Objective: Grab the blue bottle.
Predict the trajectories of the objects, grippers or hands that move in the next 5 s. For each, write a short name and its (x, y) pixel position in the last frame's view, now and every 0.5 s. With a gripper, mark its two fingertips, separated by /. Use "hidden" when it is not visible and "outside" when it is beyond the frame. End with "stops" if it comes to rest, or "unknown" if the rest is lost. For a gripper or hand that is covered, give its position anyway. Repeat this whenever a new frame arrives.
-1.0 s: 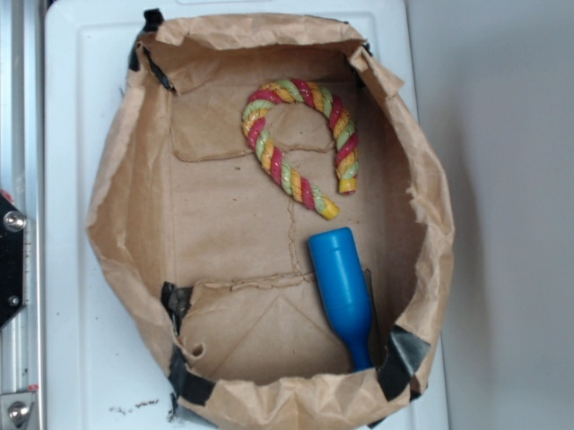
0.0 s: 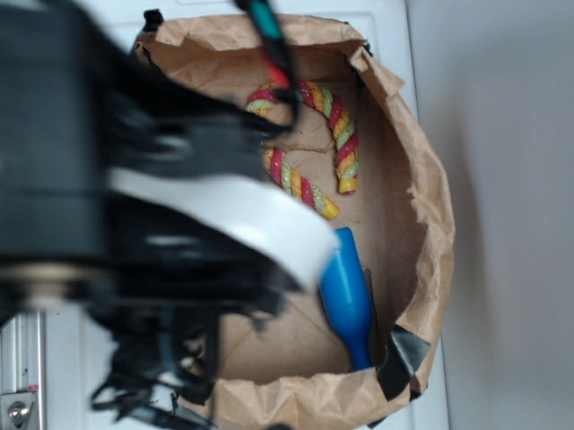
blue plastic bottle: (343, 294) (343, 294) (343, 294) (345, 305) (348, 317) (361, 331) (367, 331) (334, 323) (300, 314) (300, 314) hidden
black robot gripper: (184, 331)/(242, 215) (234, 300)/(298, 211) (244, 279)/(309, 204) (265, 294)/(327, 222) (285, 309)/(345, 240) (313, 305)/(368, 242) (323, 306)/(368, 246) (305, 260)/(359, 197) (287, 213)/(350, 148) (238, 267)/(305, 193) (256, 345)/(318, 264)

